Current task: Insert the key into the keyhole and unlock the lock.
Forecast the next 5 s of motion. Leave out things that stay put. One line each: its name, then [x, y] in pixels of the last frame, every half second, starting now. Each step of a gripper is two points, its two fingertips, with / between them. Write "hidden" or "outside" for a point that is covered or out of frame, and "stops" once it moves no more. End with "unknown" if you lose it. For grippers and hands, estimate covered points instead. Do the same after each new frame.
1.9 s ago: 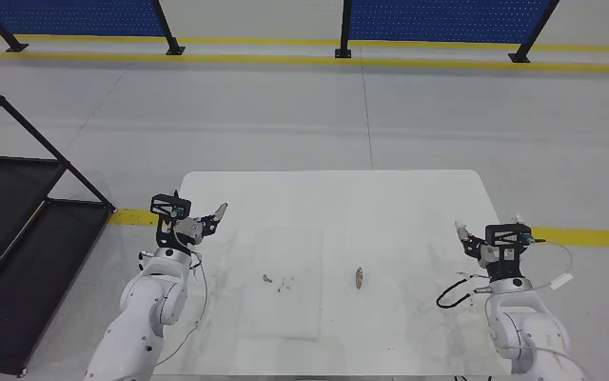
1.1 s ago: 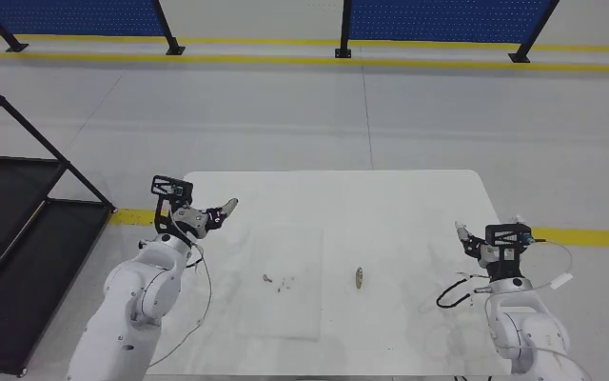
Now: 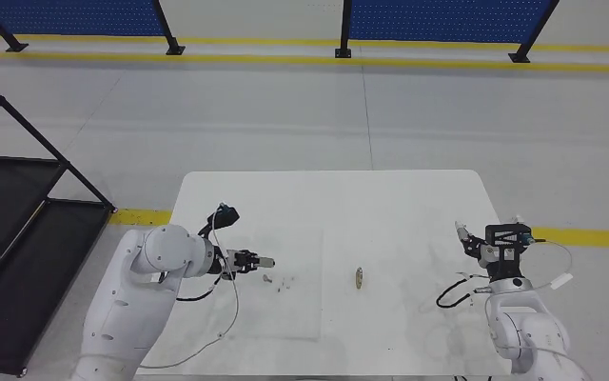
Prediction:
small silver key: [267, 279] [267, 279] [267, 279] [267, 279] [267, 279] [266, 277] [262, 274] [258, 269] [259, 249] [244, 248] [226, 238]
transparent plastic pouch: [283, 281] [283, 281] [283, 281] [283, 281] [283, 281] [281, 280] [277, 278] [270, 275] stops
robot's left gripper: [234, 269]/[277, 263] [239, 278]/[283, 276] [252, 280]/[276, 280] [257, 279]/[274, 278] [263, 280]/[274, 280] [268, 280]/[269, 280] [263, 273]/[264, 273] [252, 268]/[253, 268] [260, 250]/[260, 250] [241, 249]/[241, 249] [222, 238]/[222, 238]

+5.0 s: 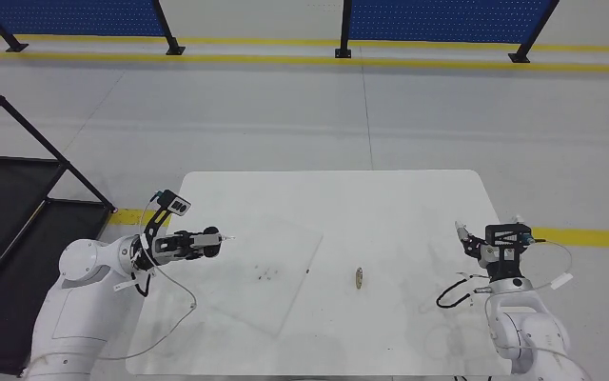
brass padlock: [359, 278] [359, 278] [359, 278] hidden hidden hidden hidden hidden hidden hidden [343, 262]
robot's right gripper: [452, 224]/[516, 220] [435, 225]/[498, 215] [375, 254]/[430, 220] [342, 287]/[395, 258] [335, 281]/[389, 258] [332, 280]/[384, 261] [330, 279]/[379, 259] [330, 284]/[379, 267] [344, 285]/[366, 278] [349, 281]/[350, 280] [332, 271]/[333, 271]

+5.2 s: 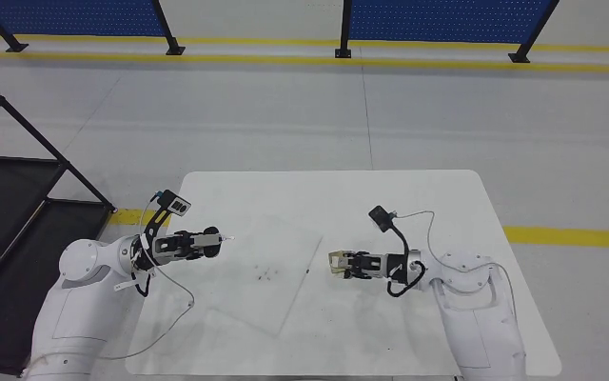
small silver key: [226, 238] [226, 238] [226, 238] [226, 238] [238, 242] [263, 247] [280, 248] [297, 248] [304, 249] [307, 249] [311, 252]
robot's left gripper: [222, 239]/[222, 239] [222, 239]/[222, 239] [222, 239]/[222, 239] [222, 239]/[222, 239] [230, 242]/[230, 242] [268, 259]/[268, 259] [296, 256]/[296, 256] [300, 250]/[300, 249] [300, 250]/[300, 249] [304, 250]/[304, 250] [307, 254]/[307, 254]
robot's right gripper: [331, 263]/[332, 263] [331, 261]/[331, 261] [328, 255]/[328, 255] [331, 249]/[331, 249] [331, 249]/[331, 249] [331, 249]/[331, 249] [331, 249]/[331, 249] [331, 249]/[331, 249] [324, 254]/[324, 254] stops

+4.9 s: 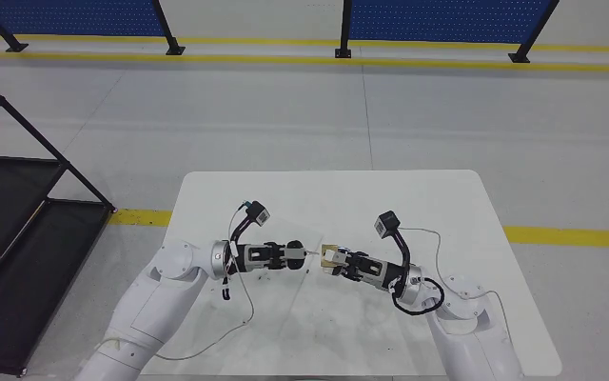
robot's left gripper: [307, 253]/[307, 253] [309, 254]/[309, 254] [311, 253]/[311, 253] [313, 254]/[313, 254] [317, 254]/[317, 254] [320, 256]/[320, 256] [320, 257]/[320, 257] [307, 251]/[300, 241] [314, 253]/[312, 249] [317, 254]/[316, 252] [318, 256]/[318, 256]

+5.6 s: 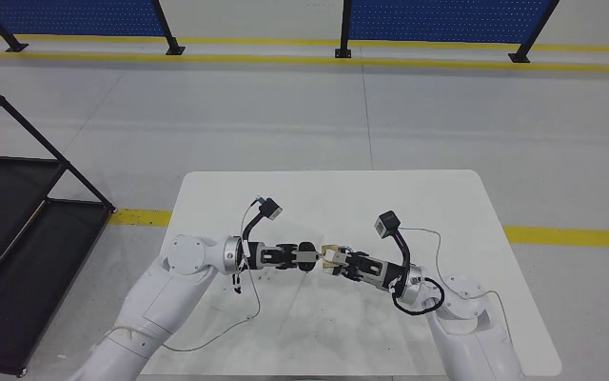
robot's left gripper: [319, 256]/[319, 256] [319, 259]/[319, 259] [319, 259]/[319, 259] [319, 259]/[320, 260] [319, 258]/[319, 259] [320, 260]/[320, 260] [320, 259]/[320, 259] [319, 259]/[319, 259] [320, 257]/[320, 258] [321, 259]/[321, 259] [311, 243]/[318, 267]

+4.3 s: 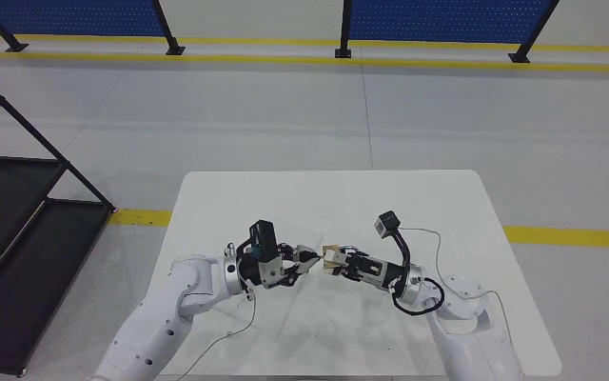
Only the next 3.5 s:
small silver key: [321, 257] [321, 256] [321, 256] [329, 264] [340, 275] [352, 286] [357, 288] [357, 286]
brass padlock: [338, 257] [338, 257] [338, 257] [341, 262] [346, 270] [350, 277] [350, 277] [347, 271]
robot's left gripper: [320, 258]/[320, 259] [320, 258]/[320, 259] [268, 223]/[288, 276] [245, 225]/[267, 276] stops
robot's right gripper: [323, 256]/[323, 256] [323, 256]/[323, 256] [323, 256]/[323, 256] [327, 253]/[328, 253] [338, 273]/[339, 273] [345, 279]/[346, 280] [347, 280]/[351, 281] [337, 266]/[379, 276]

